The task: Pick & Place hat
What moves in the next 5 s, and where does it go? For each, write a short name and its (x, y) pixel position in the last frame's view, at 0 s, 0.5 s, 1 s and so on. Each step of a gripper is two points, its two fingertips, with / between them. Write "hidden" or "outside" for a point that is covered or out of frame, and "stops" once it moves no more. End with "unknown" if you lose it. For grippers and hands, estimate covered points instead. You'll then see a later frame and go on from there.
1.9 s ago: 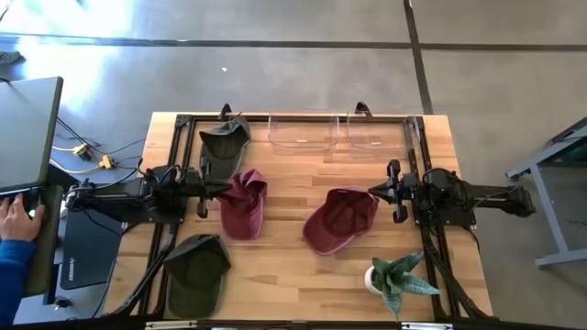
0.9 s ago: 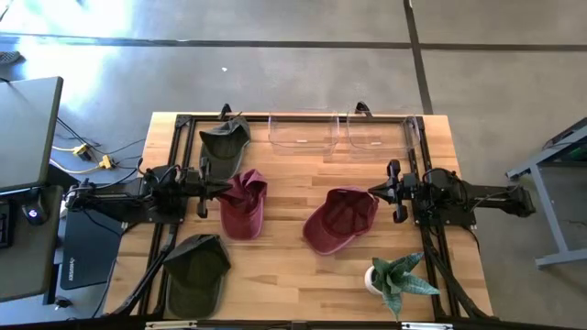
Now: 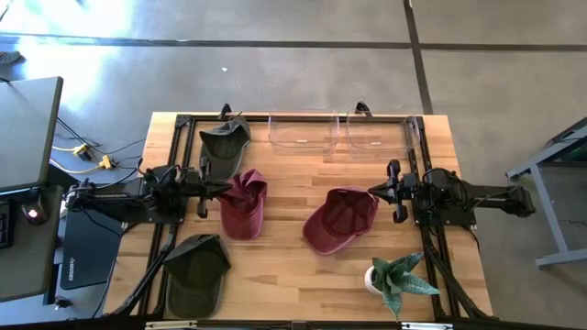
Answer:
maroon baseball cap: (340, 219) (340, 219) (340, 219) (340, 219) (340, 219) (341, 219) (341, 218) (324, 216) (312, 228) (320, 231) (333, 222)
robot's left gripper: (233, 188)/(233, 188) (233, 188)/(233, 188) (233, 188)/(233, 188) (233, 188)/(233, 188) (233, 188)/(233, 188) (233, 188)/(233, 188) (233, 188)/(233, 188) (233, 186)/(233, 186) (232, 193)/(232, 193) (241, 196)/(241, 196) (244, 197)/(244, 197)
robot's right gripper: (368, 191)/(368, 190) (371, 185)/(371, 184) (370, 180)/(370, 180) (345, 198)/(345, 197) (319, 233)/(318, 217) (329, 263)/(323, 249) (328, 247)/(326, 241) (313, 234)/(313, 234) (323, 224)/(323, 224) (317, 214)/(317, 213) (345, 191)/(344, 185)

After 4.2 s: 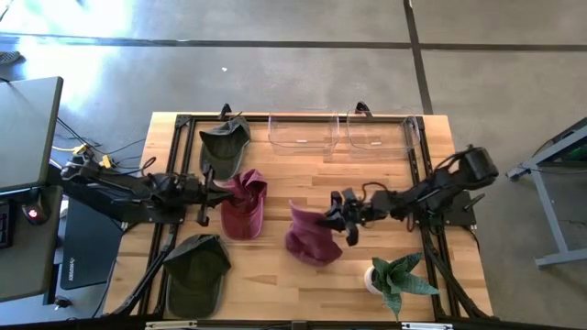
maroon baseball cap: (312, 237) (325, 228) (338, 219) (343, 215) (344, 214) (342, 227) (339, 237) (339, 235) (336, 229) (317, 237) (303, 250)
robot's left gripper: (236, 194)/(236, 194) (243, 197)/(243, 197) (243, 196)/(243, 196) (246, 199)/(246, 199) (272, 207)/(272, 207) (300, 232)/(300, 232) (313, 227)/(313, 228) (313, 226)/(312, 228) (307, 224)/(307, 227) (295, 222)/(295, 224) (267, 207)/(268, 210)
robot's right gripper: (314, 223)/(314, 222) (326, 203)/(326, 201) (347, 186)/(346, 179) (336, 207)/(338, 196) (343, 231)/(344, 218) (338, 264)/(336, 255) (350, 253)/(349, 241) (352, 248)/(349, 238) (350, 235)/(350, 234) (331, 224)/(331, 224) (313, 222)/(313, 222)

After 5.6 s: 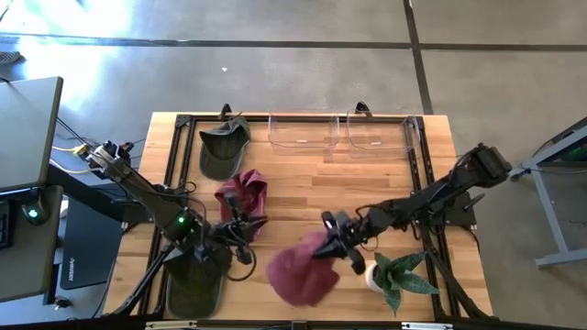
maroon baseball cap: (303, 270) (311, 257) (309, 208) (307, 206) (307, 202) (308, 200) (308, 199) (306, 195) (304, 192) stops
robot's left gripper: (268, 217)/(269, 220) (277, 225)/(278, 228) (282, 224)/(282, 227) (281, 223)/(282, 225) (281, 223)/(281, 226) (281, 223)/(281, 226) (279, 213)/(279, 215) stops
robot's right gripper: (314, 257)/(314, 257) (318, 226)/(318, 224) (328, 220)/(330, 207) (316, 219)/(312, 202) (313, 207)/(311, 202) (313, 209)/(313, 209) (316, 207)/(314, 196) (310, 203)/(308, 200) (314, 206)/(314, 206) (321, 223)/(317, 212) (316, 203)/(315, 199)

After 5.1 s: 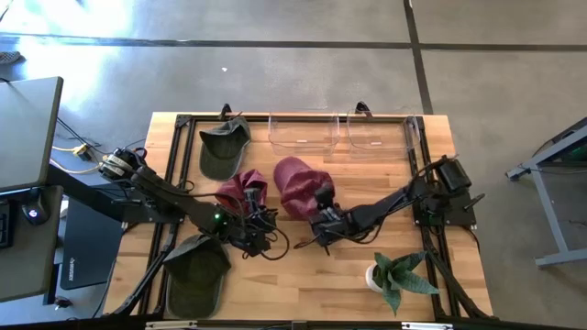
maroon baseball cap: (303, 189) (319, 245) (322, 219) (323, 210) (322, 210) (323, 210) (324, 208) (324, 208) (323, 205) (322, 205) (318, 201)
robot's left gripper: (278, 209)/(278, 211) (271, 213)/(272, 215) (269, 214)/(270, 216) (270, 213)/(271, 215) (274, 201)/(275, 203) (284, 191)/(285, 193) (306, 178)/(306, 180) (313, 175)/(315, 183) (311, 163)/(316, 173) (310, 170)/(310, 171) (308, 166)/(308, 166)
robot's right gripper: (315, 198)/(315, 197) (318, 212)/(318, 212) (322, 187)/(322, 185) (333, 168)/(339, 157) (321, 203)/(322, 200) (325, 208)/(325, 207) (343, 199)/(346, 191) (341, 182)/(344, 178) (338, 180)/(339, 179) (337, 184)/(337, 183) (337, 204)/(341, 193)

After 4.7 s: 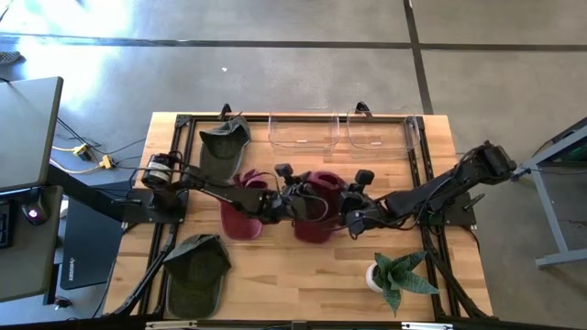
maroon baseball cap: (321, 205) (316, 198) (317, 199) (317, 201) (316, 202) (313, 202) (311, 203) (314, 214) (314, 223) stops
robot's left gripper: (310, 171)/(310, 171) (308, 166)/(308, 166) (319, 174)/(319, 174) (317, 175)/(317, 175) (314, 167)/(314, 167) (318, 178)/(318, 178) (314, 182)/(314, 182) (317, 184)/(317, 184) (305, 193)/(306, 197) (298, 186)/(299, 193) (301, 185)/(301, 187)
robot's right gripper: (336, 188)/(337, 184) (332, 219)/(332, 207) (316, 199)/(317, 197) (318, 198)/(318, 198) (333, 206)/(333, 203) (358, 201)/(362, 189) (352, 210)/(354, 198) (353, 212)/(354, 203) (351, 210)/(353, 201) (333, 202)/(339, 189) (333, 194)/(334, 193)

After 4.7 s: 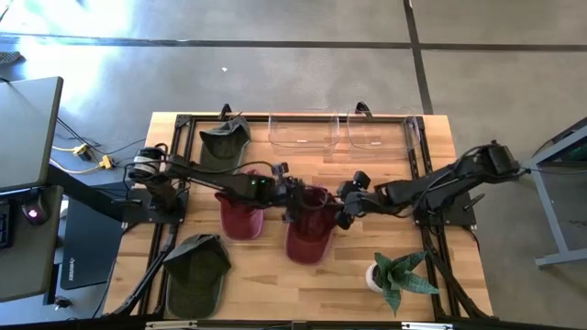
maroon baseball cap: (312, 225) (315, 221) (319, 218) (321, 216) (323, 216) (325, 216) (324, 216) (324, 220) (324, 219) (322, 213) (320, 218)
robot's left gripper: (300, 184)/(301, 191) (303, 186)/(303, 187) (300, 188)/(300, 188) (295, 188)/(296, 193) (327, 209)/(327, 209) (330, 201)/(330, 201) (344, 209)/(344, 209) (330, 224)/(330, 224) (337, 202)/(337, 202) (335, 201)/(335, 202) (327, 210)/(328, 215)
robot's right gripper: (331, 203)/(336, 192) (336, 188)/(337, 186) (339, 191)/(339, 190) (341, 185)/(341, 184) (338, 185)/(339, 184) (334, 198)/(335, 197) (334, 199)/(334, 198) (335, 197)/(335, 196) (332, 205)/(332, 204) (332, 208)/(332, 207) (334, 201)/(334, 200)

